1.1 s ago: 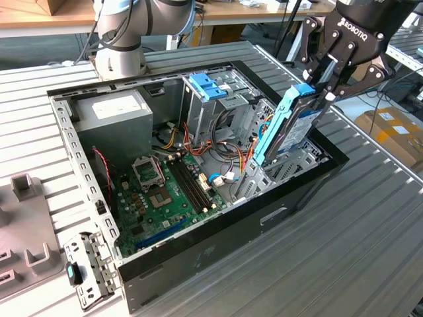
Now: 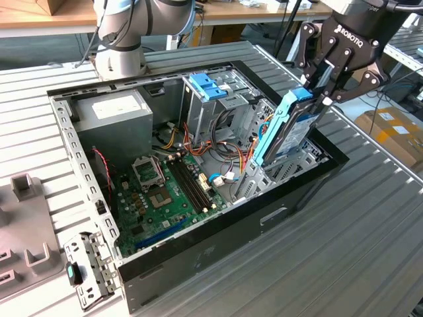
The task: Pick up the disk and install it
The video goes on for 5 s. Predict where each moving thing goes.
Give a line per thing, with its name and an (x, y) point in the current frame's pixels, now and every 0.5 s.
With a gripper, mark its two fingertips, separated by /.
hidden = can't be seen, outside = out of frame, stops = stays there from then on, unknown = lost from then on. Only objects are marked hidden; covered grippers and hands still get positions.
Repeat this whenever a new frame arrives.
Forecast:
hard disk in blue caddy: (291, 124) (290, 127) (287, 133) (284, 138) (282, 143) (280, 145) (280, 147) (271, 164) (268, 170) stops
gripper: (304, 100)/(315, 110) (302, 103)/(313, 114) (299, 108)/(310, 119) (295, 115)/(305, 126) (292, 120)/(302, 131) (290, 125)/(299, 135) (289, 126)/(299, 136) (288, 124)/(300, 137) (285, 126)/(300, 142) (282, 131)/(297, 147) (279, 131)/(293, 147)

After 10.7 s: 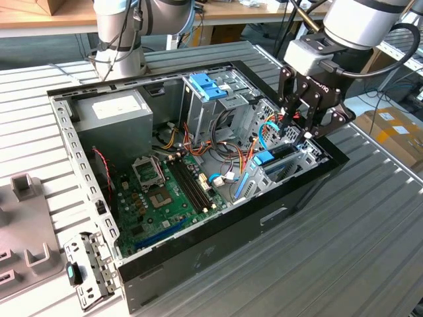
gripper: (286, 127)/(300, 141) (284, 124)/(298, 139) (283, 124)/(297, 138) (281, 126)/(296, 140) (280, 126)/(294, 140) (280, 126)/(294, 140) (281, 127)/(292, 139) (285, 132)/(287, 134) stops

